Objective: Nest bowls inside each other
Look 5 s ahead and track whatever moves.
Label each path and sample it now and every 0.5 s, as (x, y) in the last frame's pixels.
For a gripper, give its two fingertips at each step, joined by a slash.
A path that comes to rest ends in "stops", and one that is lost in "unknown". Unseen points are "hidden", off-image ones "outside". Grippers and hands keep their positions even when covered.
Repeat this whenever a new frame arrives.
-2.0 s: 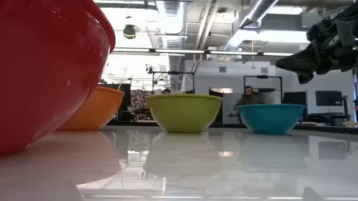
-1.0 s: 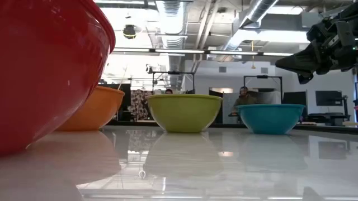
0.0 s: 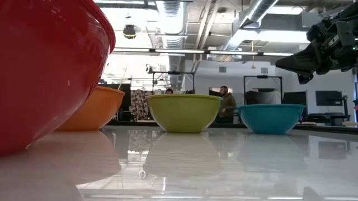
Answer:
black robot gripper: (275, 64)/(276, 65) (275, 64)/(276, 65) (275, 33)/(276, 34) (232, 35)/(234, 36) (192, 45)/(197, 47) (158, 68)/(166, 70) (124, 90)/(136, 93) (117, 92)/(131, 96) (114, 89)/(129, 95) (104, 92)/(121, 97) (111, 99)/(120, 105)

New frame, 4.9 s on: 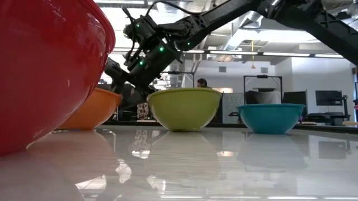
orange bowl: (80, 108) (95, 97) (117, 75) (135, 36) (139, 3) hidden hidden hidden hidden hidden hidden
black robot gripper: (109, 102)/(119, 108) (119, 90)/(123, 93) (140, 69)/(143, 71) (158, 52)/(160, 54) outside outside outside (81, 50)/(84, 54) (79, 41)/(88, 49) (95, 23)/(112, 34) (164, 66)/(178, 70)

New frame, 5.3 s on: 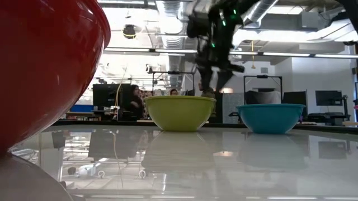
green bowl: (180, 113) (180, 113) (169, 72) (159, 30) (152, 6) hidden hidden hidden hidden hidden hidden
black robot gripper: (205, 93)/(218, 92) (201, 105)/(213, 108) (196, 69)/(205, 72) (192, 34)/(197, 36) (189, 12)/(192, 15) outside (62, 30)/(65, 33) (69, 47)/(72, 51) (70, 48)/(79, 55) (92, 46)/(107, 56) (156, 55)/(169, 61)

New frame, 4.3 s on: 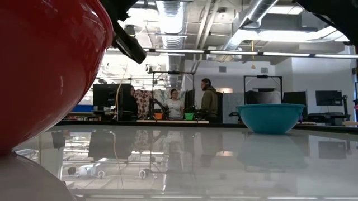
teal bowl: (270, 118) (270, 118) (270, 118) (270, 118) (270, 118) (270, 118) (258, 108) (233, 70) hidden hidden hidden
black robot gripper: (66, 42)/(83, 55) (130, 51)/(144, 59) (194, 60)/(206, 63) (253, 78)/(264, 78) (277, 102)/(292, 102) (289, 116)/(297, 117) (278, 102)/(282, 103) (251, 63)/(255, 64) outside outside outside

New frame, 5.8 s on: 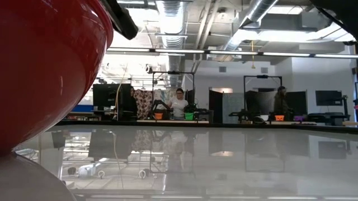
black robot gripper: (64, 25)/(68, 28) (73, 32)/(76, 36) (70, 39)/(79, 46) (66, 43)/(80, 53) (73, 26)/(88, 36) (106, 35)/(116, 41) (167, 46)/(172, 49) (263, 54)/(267, 56) (344, 73)/(352, 75) outside outside

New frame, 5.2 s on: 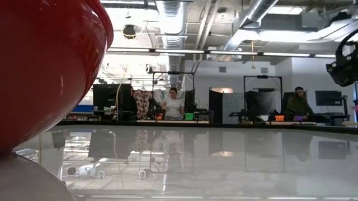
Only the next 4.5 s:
black robot gripper: outside (302, 37)/(308, 42) outside outside outside (58, 59)/(61, 62) (50, 45)/(64, 55) (56, 22)/(70, 32) (49, 44)/(63, 54) outside

